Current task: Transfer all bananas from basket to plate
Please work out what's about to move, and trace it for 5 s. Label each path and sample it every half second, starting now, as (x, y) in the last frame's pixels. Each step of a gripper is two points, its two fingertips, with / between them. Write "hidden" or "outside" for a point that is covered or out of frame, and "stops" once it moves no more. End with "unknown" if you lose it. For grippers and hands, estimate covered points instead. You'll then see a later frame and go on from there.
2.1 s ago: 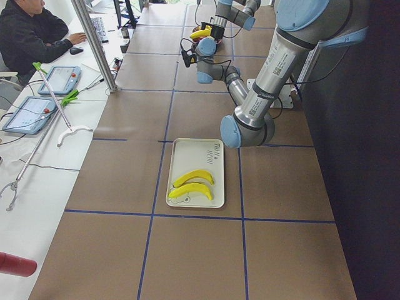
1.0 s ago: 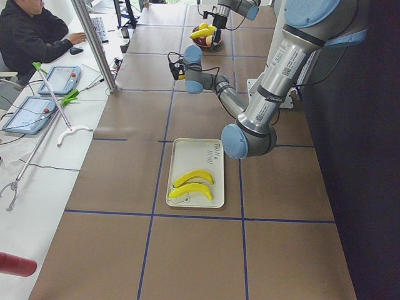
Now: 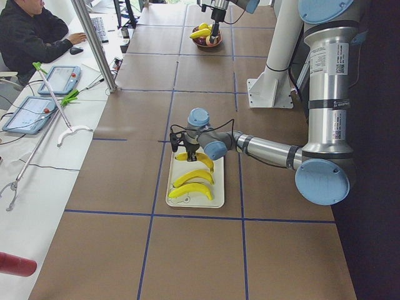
yellow banana: (202, 33) (202, 33) (202, 33) (202, 33) (202, 33) (202, 33) (202, 33) (202, 33) (201, 32) (197, 28) (193, 24)
robot's left gripper: (189, 161)/(188, 155) (189, 163)/(188, 157) (190, 164)/(188, 157) (193, 159)/(189, 144) (194, 125)/(191, 111) (202, 110)/(198, 97) (202, 109)/(198, 96) (201, 108)/(197, 96) (201, 109)/(197, 97) (201, 109)/(198, 96) (201, 104)/(197, 92)
robot's right gripper: (212, 44)/(211, 42) (212, 44)/(211, 42) (211, 44)/(211, 41) (208, 39)/(208, 37) (207, 28)/(206, 24) (210, 29)/(207, 23) (209, 33)/(208, 26) (208, 35)/(207, 28) (208, 34)/(207, 31) (206, 27)/(206, 24) (201, 13)/(200, 12)

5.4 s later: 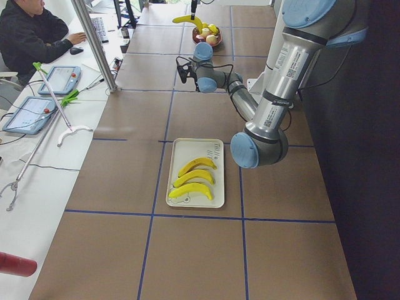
yellow banana: (189, 21) (203, 38) (217, 56) (223, 62) (224, 63) (224, 63) (224, 63) (223, 65) (216, 85) (209, 105) (201, 126)
robot's left gripper: (197, 89)/(192, 75) (195, 79)/(190, 64) (196, 72)/(190, 57) (204, 69)/(199, 54) (212, 69)/(209, 53) (214, 67)/(212, 52) (214, 63)/(213, 57) (212, 65)/(212, 59) (201, 78)/(200, 72) (187, 102)/(185, 97) (193, 130)/(191, 125)
robot's right gripper: (194, 21)/(194, 21) (205, 41)/(205, 41) (222, 58)/(221, 58) (226, 63)/(225, 63) (226, 63)/(225, 62) (226, 62)/(225, 62) (226, 62)/(225, 62) (228, 58)/(225, 58) (230, 49)/(227, 50) (223, 38)/(221, 36) (208, 26)/(207, 22)

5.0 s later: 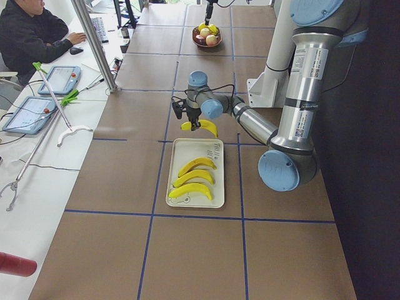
yellow banana: (201, 126) (200, 135) (197, 144) (194, 149) stops
robot's left gripper: (193, 130)/(191, 125) (191, 144)/(188, 140) (190, 148)/(187, 139) (186, 147)/(184, 133) (172, 167)/(177, 150) (168, 213)/(175, 191) (176, 229)/(181, 206) stops
robot's right gripper: (207, 26)/(207, 22) (204, 26)/(204, 22) (203, 25)/(203, 20) (196, 15)/(194, 10) (196, 1)/outside outside outside (201, 2)/outside (201, 2)/outside (204, 1)/outside (205, 1)/outside

